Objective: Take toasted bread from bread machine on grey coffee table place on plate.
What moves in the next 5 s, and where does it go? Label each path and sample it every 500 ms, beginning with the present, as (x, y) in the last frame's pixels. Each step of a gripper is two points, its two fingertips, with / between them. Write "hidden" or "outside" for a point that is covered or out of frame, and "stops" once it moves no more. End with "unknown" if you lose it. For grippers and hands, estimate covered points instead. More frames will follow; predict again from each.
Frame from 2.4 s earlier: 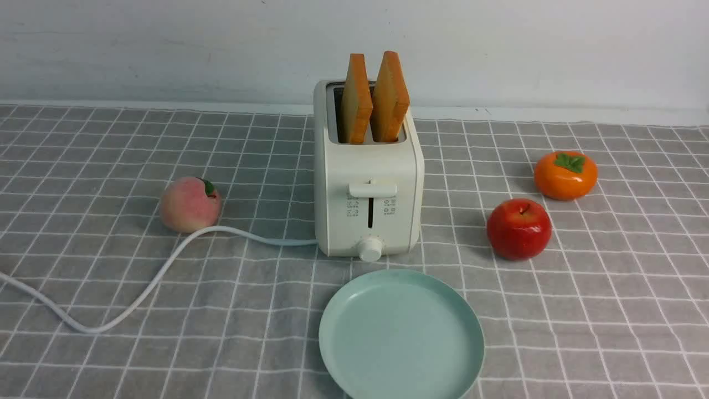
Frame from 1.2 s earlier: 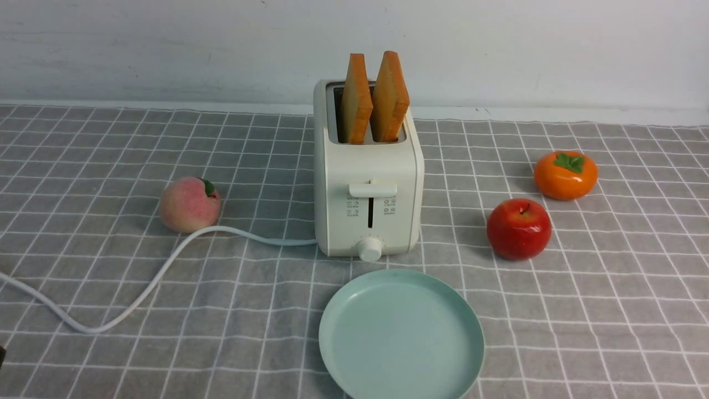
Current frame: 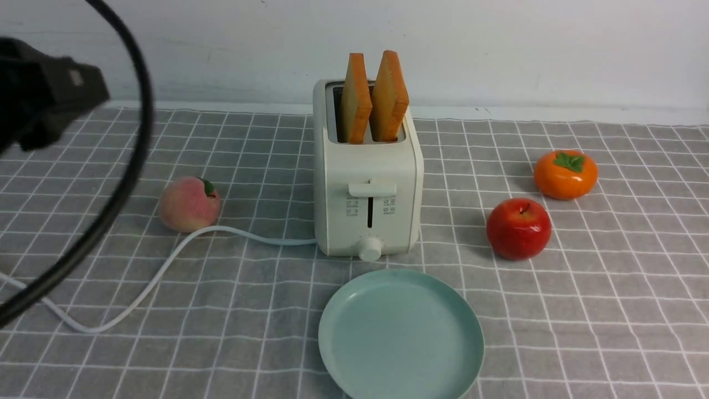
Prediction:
toasted bread slice: (390, 102) (390, 102) (389, 102) (399, 65) (462, 224) (446, 293) (417, 326) (464, 348) (473, 352) stops
toasted bread slice: (357, 103) (357, 103) (357, 103) (357, 103) (357, 103) (357, 103) (357, 103) (357, 103) (357, 103) (343, 77) (334, 87)
robot's left gripper: (68, 91)/(98, 83) (179, 292)/(205, 284) (180, 279)/(206, 270) (179, 285)/(205, 276) (185, 285)/(211, 276) (195, 275)/(220, 265) (196, 260)/(221, 249) (211, 173)/(236, 162) (325, 82)/(375, 75) (348, 108)/(366, 106) outside
robot's right gripper: outside (455, 119)/(485, 122) (387, 93)/(420, 93) (404, 65)/(411, 65) (518, 129)/(526, 129) (402, 266)/(413, 272) (387, 199)/(425, 206) (424, 95)/(464, 88) (586, 101)/(639, 101) (629, 230)/(685, 220) (637, 216)/(684, 206)

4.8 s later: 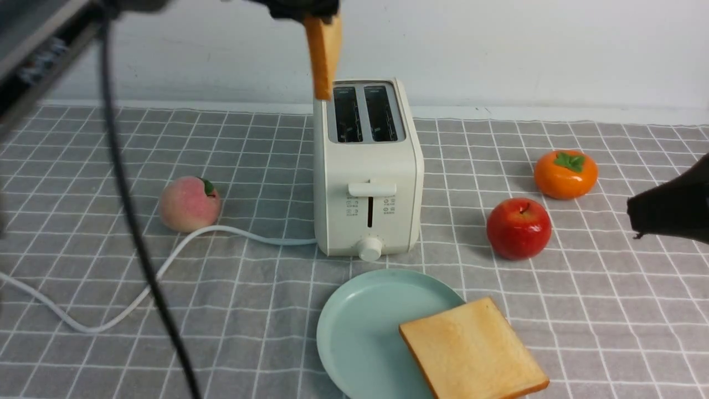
toasted bread slice: (323, 38) (369, 169) (463, 306) (439, 329) (426, 336) stops
robot's left gripper: (310, 15)/(322, 14) (401, 201)/(413, 202) (446, 301)/(456, 301) (373, 285)/(419, 291) (190, 194)/(245, 203) (92, 352)/(92, 352) (74, 355)/(74, 355) (75, 358)/(75, 358) (4, 376)/(4, 376) outside outside
robot's right gripper: (633, 215)/(685, 205) (633, 219)/(673, 211) (627, 229)/(663, 221) (629, 236)/(664, 228) (686, 211)/(686, 211) outside outside stops

